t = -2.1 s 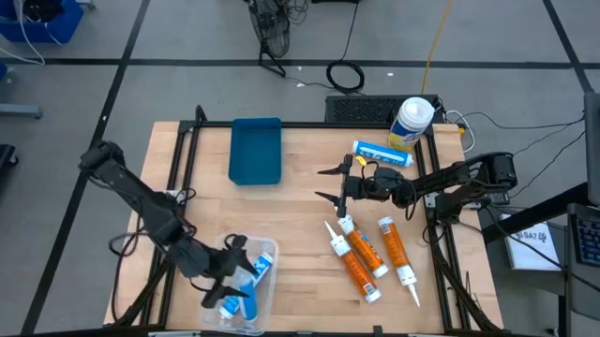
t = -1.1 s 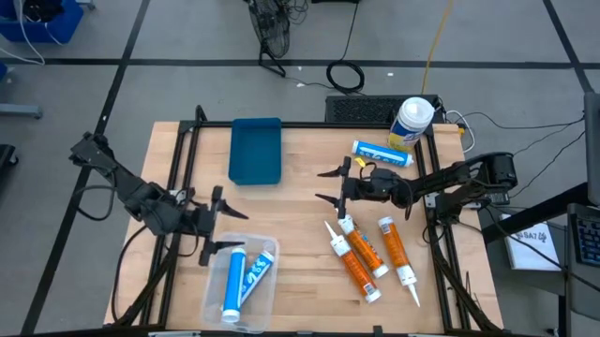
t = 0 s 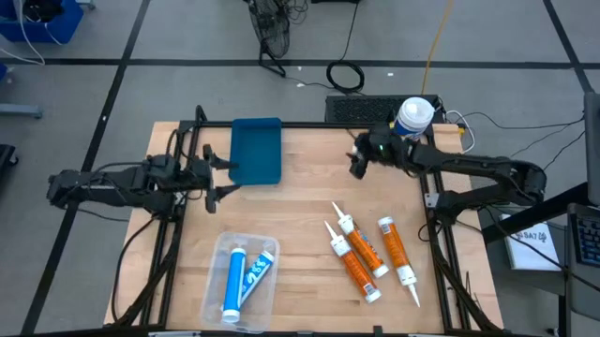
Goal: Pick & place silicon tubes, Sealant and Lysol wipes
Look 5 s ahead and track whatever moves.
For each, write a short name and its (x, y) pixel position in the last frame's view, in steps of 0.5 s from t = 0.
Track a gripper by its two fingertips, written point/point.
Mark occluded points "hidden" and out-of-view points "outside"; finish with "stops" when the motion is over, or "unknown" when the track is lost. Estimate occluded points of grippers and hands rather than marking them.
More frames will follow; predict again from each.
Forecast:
blue silicone tube: (382, 154) (382, 154) (382, 155) (381, 172) (388, 181) (395, 190) (402, 198) (405, 198) (412, 199) (402, 202) (396, 204)
orange sealant tube: (398, 257) (398, 257) (398, 257) (398, 257) (400, 259) (401, 260) (403, 262) (406, 264) (405, 268) (398, 269) (397, 269)
robot's right gripper: (345, 150)/(354, 138) (362, 138)/(373, 129) (350, 155)/(358, 147) (336, 187)/(341, 177) (378, 167)/(389, 159) (376, 187)/(384, 181) (399, 198)/(407, 194) (401, 193)/(409, 190) (406, 193)/(414, 191) (391, 194)/(406, 190) (379, 200)/(392, 195)

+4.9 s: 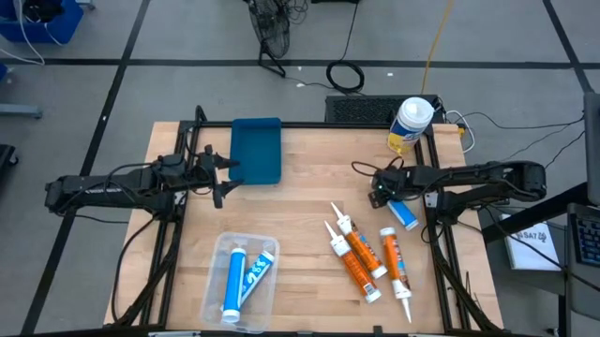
blue silicone tube: (397, 204) (393, 205) (380, 198) (367, 194) (359, 194) (357, 196) (356, 197) (356, 197) (354, 196) (343, 196) (331, 195)
robot's left gripper: (242, 163)/(246, 179) (242, 163)/(246, 179) (242, 162)/(246, 179) (242, 163)/(246, 179) (242, 163)/(246, 179) (242, 163)/(246, 179) (242, 163)/(246, 179) (242, 163)/(246, 179) (242, 163)/(246, 179) (242, 158)/(246, 174) (254, 161)/(258, 177)
robot's right gripper: (379, 200)/(393, 195) (370, 194)/(380, 188) (358, 188)/(366, 182) (345, 182)/(351, 174) (338, 191)/(340, 180) (337, 196)/(339, 184) (337, 196)/(339, 184) (337, 196)/(339, 184) (337, 196)/(339, 184) (337, 196)/(339, 184) (327, 197)/(327, 184)

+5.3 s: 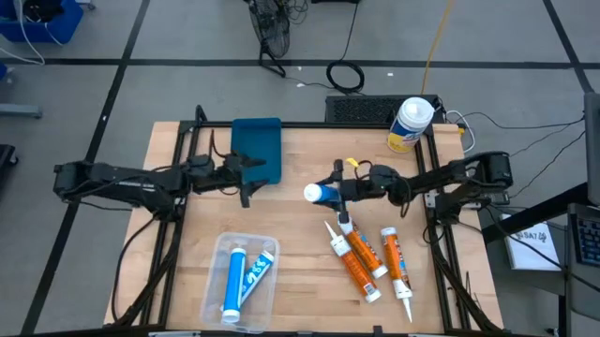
blue silicone tube: (324, 195) (323, 195) (320, 198) (314, 202) (312, 206) (312, 208) (304, 211) (291, 215) (284, 216) stops
robot's left gripper: (268, 162)/(272, 179) (286, 175)/(286, 193) (304, 187)/(303, 206) (318, 192)/(316, 211) (318, 195)/(316, 214) (316, 201)/(314, 216) (294, 202)/(292, 217) (273, 209)/(272, 224) (270, 218)/(270, 218) (271, 213)/(271, 213) (271, 210)/(271, 215)
robot's right gripper: (311, 200)/(309, 185) (311, 202)/(307, 187) (309, 206)/(305, 190) (307, 216)/(300, 202) (306, 221)/(298, 207) (306, 225)/(297, 209) (307, 218)/(297, 201) (306, 220)/(296, 203) (303, 218)/(294, 201) (299, 225)/(295, 209) (287, 218)/(285, 201)

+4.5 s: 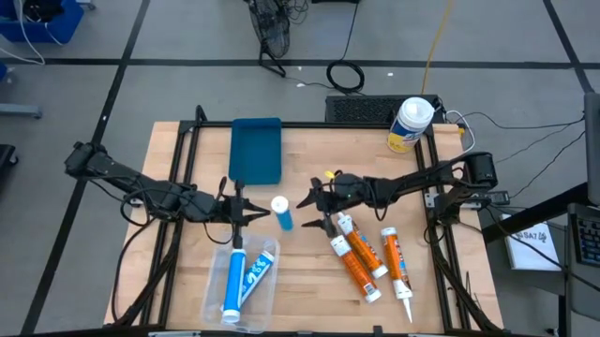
blue silicone tube: (282, 213) (282, 212) (282, 211) (282, 210) (289, 198) (291, 195) (291, 196) (279, 211) (257, 232) (247, 249) (255, 257)
robot's left gripper: (271, 213)/(271, 213) (271, 210)/(271, 215) (271, 210)/(271, 216) (271, 210)/(271, 216) (270, 197)/(271, 208) (287, 190)/(291, 212) (292, 189)/(296, 208) (288, 194)/(290, 209) (256, 229)/(251, 245) (250, 261)/(250, 273) (255, 260)/(259, 268)
robot's right gripper: (299, 225)/(295, 209) (287, 218)/(285, 201) (279, 219)/(277, 198) (277, 215)/(275, 202) (284, 209)/(281, 194) (285, 206)/(282, 191) (286, 209)/(282, 193) (285, 208)/(282, 185) (289, 187)/(295, 165) (293, 180)/(299, 157) (307, 166)/(315, 142)

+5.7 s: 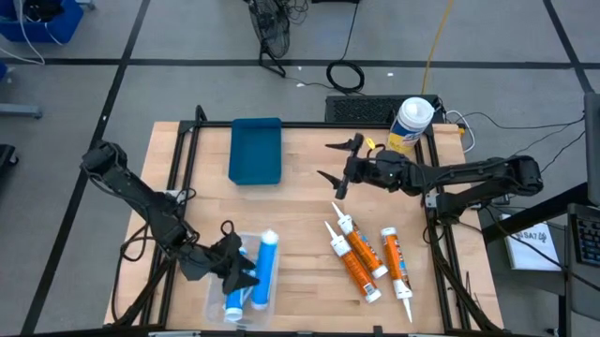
blue silicone tube: (264, 270) (264, 278) stops
robot's left gripper: (257, 267)/(261, 282) (257, 272)/(250, 287) (224, 218)/(216, 234) (227, 207)/(221, 222) (235, 200)/(231, 215) (234, 193)/(231, 207) stops
robot's right gripper: (316, 168)/(325, 145) (318, 169)/(326, 146) (329, 170)/(336, 148) (330, 171)/(338, 148) (330, 171)/(338, 149) (331, 173)/(338, 151) (343, 209)/(345, 188) (377, 238)/(390, 225) (389, 273)/(409, 267) (390, 272)/(411, 267) (394, 267)/(415, 264)

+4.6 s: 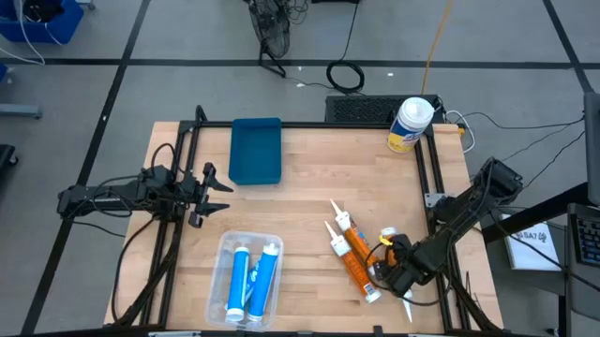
orange sealant tube: (397, 270) (399, 270) (401, 270) (402, 271) (402, 276) (402, 280) (400, 276) (389, 260) (385, 249) (375, 236) (357, 221)
orange sealant tube: (358, 241) (358, 240) (357, 239) (357, 239) (357, 239) (357, 239) (357, 239) (352, 236) (348, 232) stops
robot's right gripper: (388, 270)/(409, 265) (394, 269)/(416, 266) (396, 271)/(416, 268) (397, 271)/(416, 268) (399, 275)/(411, 273) (401, 280)/(412, 277) (393, 279)/(404, 276) (380, 262)/(390, 258) (376, 254)/(385, 250) (369, 243)/(378, 237) (345, 222)/(354, 212)

